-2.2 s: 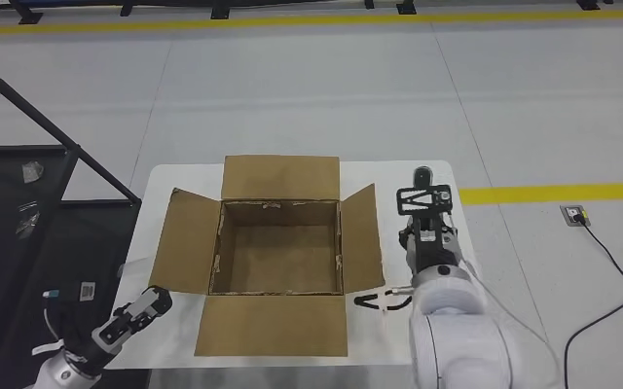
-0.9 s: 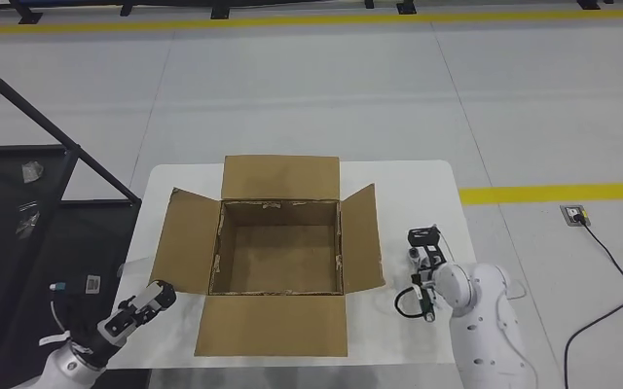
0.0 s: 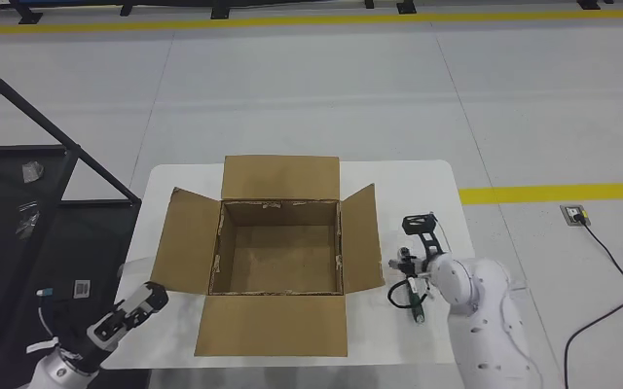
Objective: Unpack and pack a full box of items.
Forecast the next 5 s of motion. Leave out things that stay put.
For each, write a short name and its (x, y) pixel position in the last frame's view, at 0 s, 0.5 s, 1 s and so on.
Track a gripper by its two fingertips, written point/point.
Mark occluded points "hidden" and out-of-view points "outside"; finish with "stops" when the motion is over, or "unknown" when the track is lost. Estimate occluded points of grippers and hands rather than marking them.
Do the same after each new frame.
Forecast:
robot's left gripper: (161, 289)/(145, 290) (132, 290)/(118, 291) (128, 297)/(114, 298) (133, 297)/(123, 294) (138, 296)/(122, 290) (137, 290)/(127, 275) (146, 286)/(138, 275) (150, 280)/(153, 268) (159, 271)/(168, 266) (163, 267)/(163, 267) (166, 261)/(167, 261)
robot's right gripper: (387, 265)/(433, 259) (344, 240)/(400, 220) (330, 238)/(378, 221) (335, 249)/(370, 222) (341, 243)/(372, 219) (369, 236)/(380, 221) (374, 240)/(379, 223) (379, 247)/(383, 228) (379, 246)/(382, 228) (380, 250)/(382, 230) (388, 254)/(391, 233)

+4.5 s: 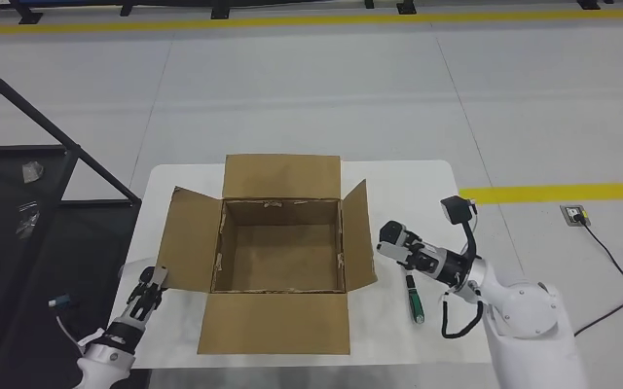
green-handled ratchet wrench: (412, 285) (412, 285) (412, 285) (412, 285) (412, 285) (412, 285) (412, 285) (412, 285) (411, 284) (414, 271) (433, 242)
robot's left gripper: (163, 267)/(163, 267) (166, 261)/(167, 261) (142, 274)/(143, 263) (141, 279)/(135, 267) (140, 277)/(132, 264) (138, 278)/(130, 266) (135, 281)/(125, 270) stops
robot's right gripper: (380, 250)/(382, 230) (388, 254)/(391, 233) (398, 289)/(430, 273) (385, 301)/(426, 283) (374, 291)/(421, 282) (388, 288)/(412, 286) (396, 279)/(417, 279) (400, 279)/(419, 279) (403, 281)/(415, 281) (409, 267)/(411, 267) (432, 215)/(434, 215)

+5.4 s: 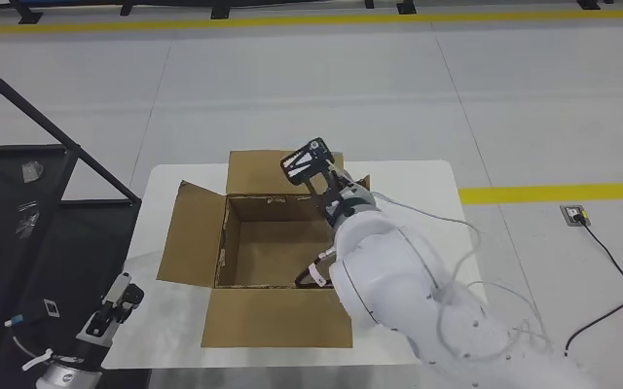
green-handled ratchet wrench: hidden hidden hidden (287, 256) (288, 264) (290, 272) stops
robot's left gripper: (131, 288)/(123, 277) (123, 295)/(113, 285) (124, 294)/(115, 284) (140, 302)/(138, 297) (146, 305)/(150, 303) (143, 302)/(146, 300) (138, 300)/(140, 296) (138, 300)/(139, 296) (141, 300)/(142, 297) (150, 298)/(150, 295) (147, 294)/(143, 289)
robot's right gripper: (333, 183)/(335, 182) (276, 207)/(277, 206) (273, 212)/(274, 211) (272, 239)/(273, 237) (281, 261)/(282, 259) (269, 270)/(292, 228) (254, 247)/(273, 205) (239, 243)/(259, 193) (319, 240)/(371, 198) (415, 245)/(476, 240) (415, 266)/(460, 271)

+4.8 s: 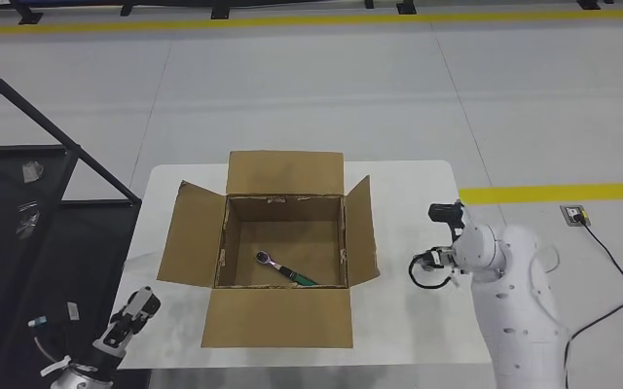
silver metal socket: (431, 262) (431, 262) (431, 260) (430, 252) (406, 181) hidden hidden hidden hidden hidden hidden
robot's left gripper: (148, 296)/(145, 291) (149, 292)/(145, 286) (145, 291)/(140, 284) (143, 292)/(138, 284) (141, 295)/(137, 290) (131, 301)/(125, 296) (136, 304)/(133, 301) (138, 305)/(136, 301) (138, 305)/(136, 301) (142, 305)/(143, 301) (142, 305)/(144, 301)
robot's right gripper: (411, 260)/(466, 262) (418, 263)/(445, 268) (416, 259)/(444, 266) (424, 253)/(436, 255) (399, 186)/(415, 183) (288, 192)/(297, 180) (279, 250)/(287, 240) (282, 259)/(290, 250) (282, 259)/(290, 250) (276, 270)/(299, 244) (284, 249)/(284, 248)

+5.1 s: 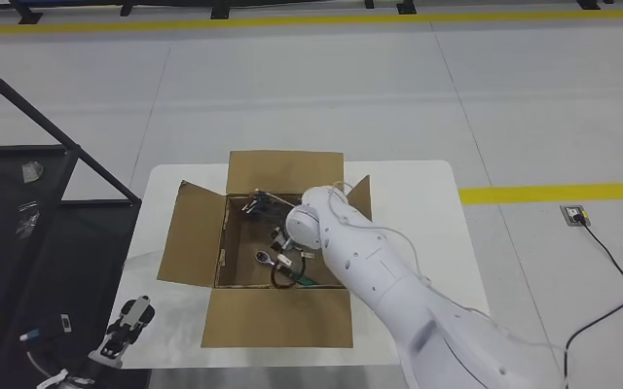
robot's left gripper: (142, 305)/(143, 301) (147, 298)/(148, 295) (158, 282)/(166, 278) (173, 277)/(186, 276) (213, 282)/(237, 282) (225, 284)/(251, 282) (213, 280)/(231, 278) (158, 297)/(162, 287) (191, 349)/(191, 360) (203, 334)/(197, 341) (206, 309)/(197, 312)
robot's right gripper: (277, 244)/(277, 243) (251, 240)/(251, 239) (253, 276)/(274, 242) (274, 279)/(319, 216) (359, 268)/(391, 232) (331, 297)/(335, 244) (334, 270)/(346, 218) (356, 270)/(371, 236) (309, 252)/(325, 222) (291, 248)/(312, 227) (296, 244)/(314, 217)

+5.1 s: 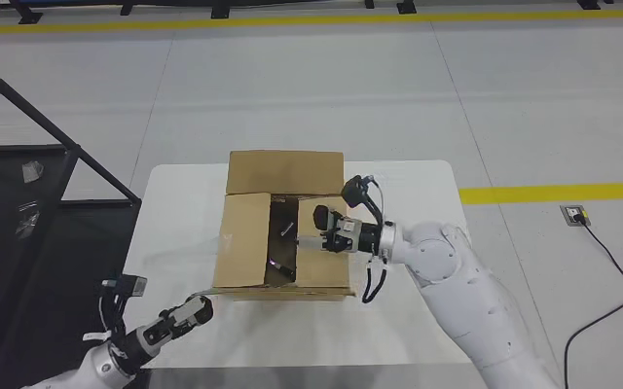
robot's left gripper: (208, 302)/(199, 302) (222, 283)/(217, 273) (227, 267)/(219, 251) (234, 258)/(231, 236) (234, 256)/(232, 234) (236, 254)/(238, 232) (239, 251)/(245, 229) (226, 245)/(227, 225) (172, 261)/(157, 237) (183, 274)/(169, 243) (202, 271)/(181, 236)
robot's right gripper: (298, 246)/(316, 214) (304, 221)/(328, 199) (331, 166)/(355, 177) (329, 159)/(350, 175) (332, 159)/(339, 171) (324, 186)/(326, 197) (314, 203)/(314, 217) (324, 213)/(321, 229) stops

